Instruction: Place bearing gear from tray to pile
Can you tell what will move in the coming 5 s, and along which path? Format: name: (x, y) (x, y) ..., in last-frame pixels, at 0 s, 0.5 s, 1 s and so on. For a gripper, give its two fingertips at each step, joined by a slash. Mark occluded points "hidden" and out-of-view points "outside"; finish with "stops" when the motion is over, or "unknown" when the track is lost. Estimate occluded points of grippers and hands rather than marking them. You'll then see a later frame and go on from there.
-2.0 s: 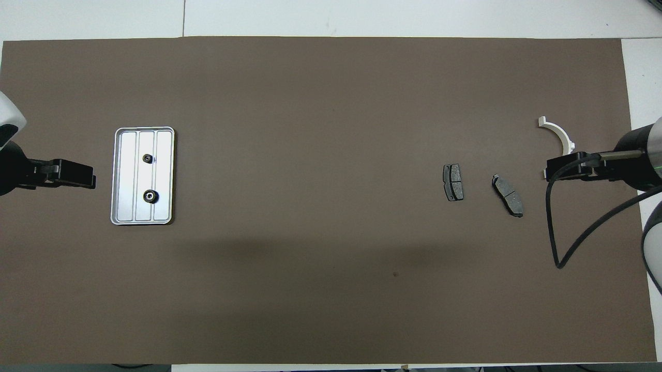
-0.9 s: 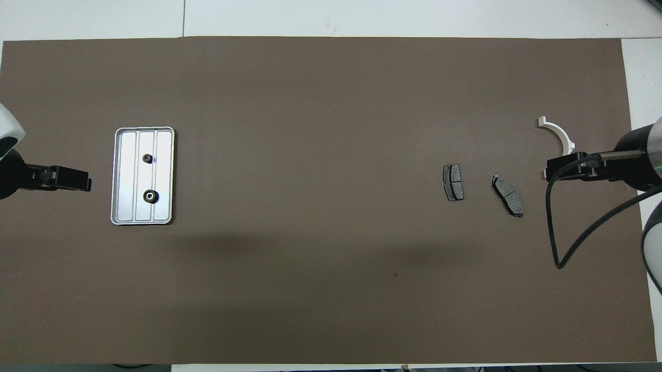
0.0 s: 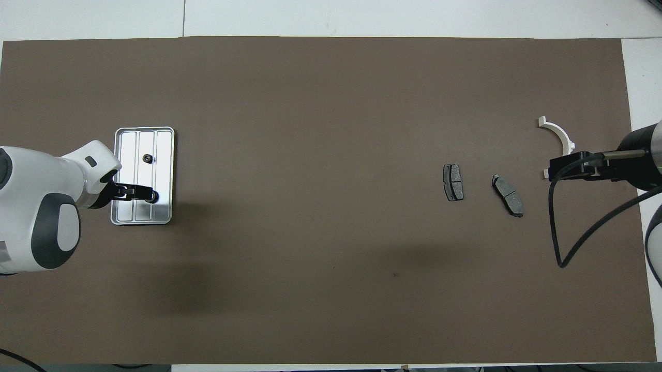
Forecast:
robot's left gripper: (149, 195)/(111, 194) (157, 195)/(120, 194) (161, 195)/(125, 194) (155, 193)/(135, 193) (144, 182)/(130, 181) (199, 153)/(182, 154) (301, 181)/(286, 183) (312, 179)/(299, 181) (315, 180)/(302, 182) (319, 188)/(306, 190) (310, 181)/(276, 185)
robot's right gripper: (612, 174)/(553, 174) (613, 174)/(554, 174) (613, 174)/(554, 174) (613, 174)/(554, 174) (614, 174)/(555, 174) (615, 174)/(556, 174) (615, 174)/(556, 174) (611, 177)/(553, 177) (577, 177)/(525, 178) (506, 170)/(462, 170) (481, 165)/(440, 164)

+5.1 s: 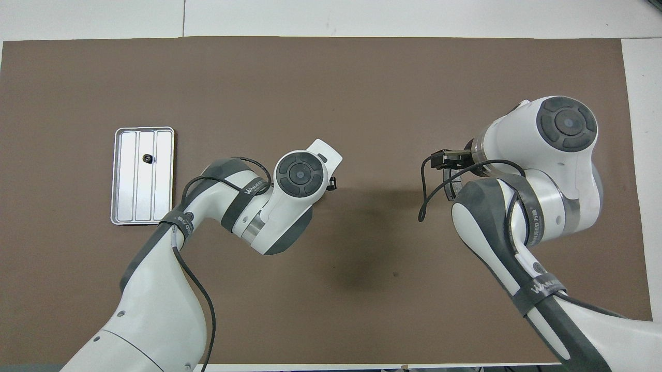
robot's left gripper: (299, 174)/(262, 177) (141, 130)/(95, 131) (145, 133)/(105, 133) (149, 136)/(111, 136) (160, 157)/(124, 157) (161, 157)/(125, 157) (162, 161)/(127, 160) (157, 160)/(134, 159) (146, 152)/(137, 152) (111, 125)/(101, 125) (232, 138)/(221, 139)
robot's right gripper: (481, 165)/(441, 164) (446, 175)/(406, 169) (388, 186)/(350, 176) (337, 188)/(303, 175) (331, 183)/(298, 170) (330, 189)/(297, 176) (327, 194)/(299, 181) (322, 194)/(300, 183) (316, 191)/(305, 185) (357, 167)/(344, 161) (500, 117)/(484, 116)

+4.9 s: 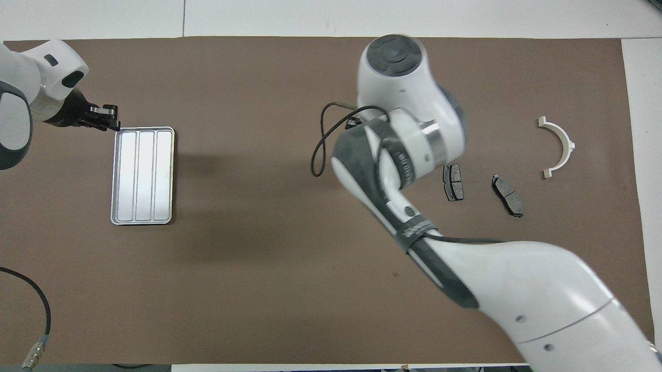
robot's left gripper: (188, 128)/(177, 129) (302, 168)/(292, 170) (315, 177)/(306, 179) (317, 184)/(309, 185) (319, 183)/(302, 186) (287, 150)/(250, 156) (130, 115)/(82, 115) (58, 157)/outside (63, 173)/(2, 172) (60, 172)/outside (66, 179)/(7, 179)
robot's right gripper: (477, 121)/(461, 119) (510, 119)/(496, 120) (499, 121)/(486, 122) (504, 120)/(478, 122) (510, 123)/(469, 125) (457, 147)/(416, 138) (376, 180)/(340, 163) (339, 188)/(308, 170) (331, 189)/(301, 172) (328, 188)/(304, 173) (324, 186)/(306, 176)

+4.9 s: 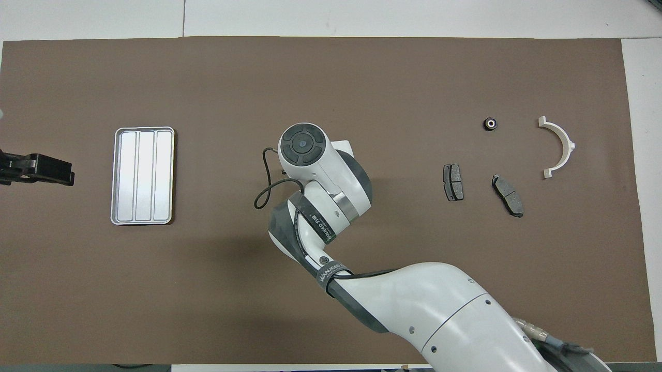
robot's left gripper: (66, 178)/(7, 178) (70, 184)/(11, 184) (75, 186)/(17, 186) (87, 184)/(33, 184) stops
robot's right gripper: (325, 187)/(305, 175) (318, 183)/(311, 179) (387, 143)/(378, 141) (460, 113)/(451, 112) (459, 116)/(450, 116) (474, 112)/(439, 112) (491, 109)/(454, 108) (526, 111)/(484, 110) (592, 161)/(536, 159) (629, 218)/(565, 217) (628, 210)/(564, 209)

